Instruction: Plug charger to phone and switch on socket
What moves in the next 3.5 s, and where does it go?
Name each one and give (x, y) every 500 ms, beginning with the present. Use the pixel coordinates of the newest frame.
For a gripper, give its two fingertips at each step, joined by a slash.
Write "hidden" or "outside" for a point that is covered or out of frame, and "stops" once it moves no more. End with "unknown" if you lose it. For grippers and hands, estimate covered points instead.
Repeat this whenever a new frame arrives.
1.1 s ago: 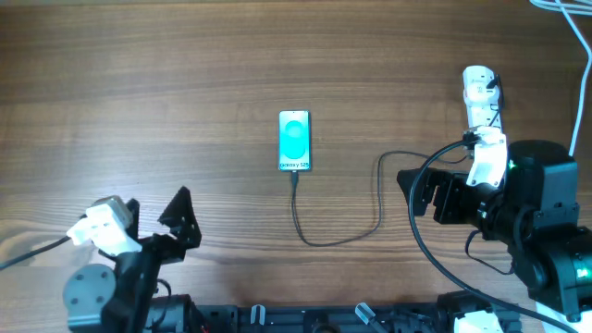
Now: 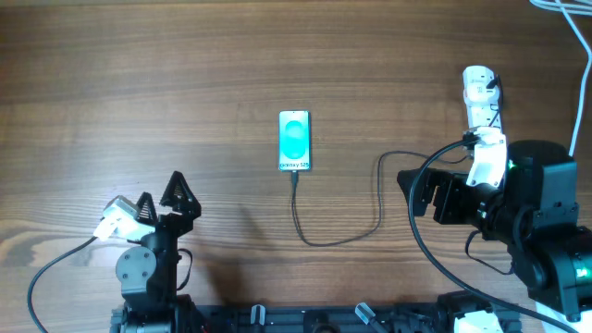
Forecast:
robot's right gripper: (401, 176)/(448, 178) (401, 176)/(448, 178) (401, 176)/(448, 178) (397, 160)/(442, 154) (396, 176)/(440, 160) (391, 184)/(433, 169) stops

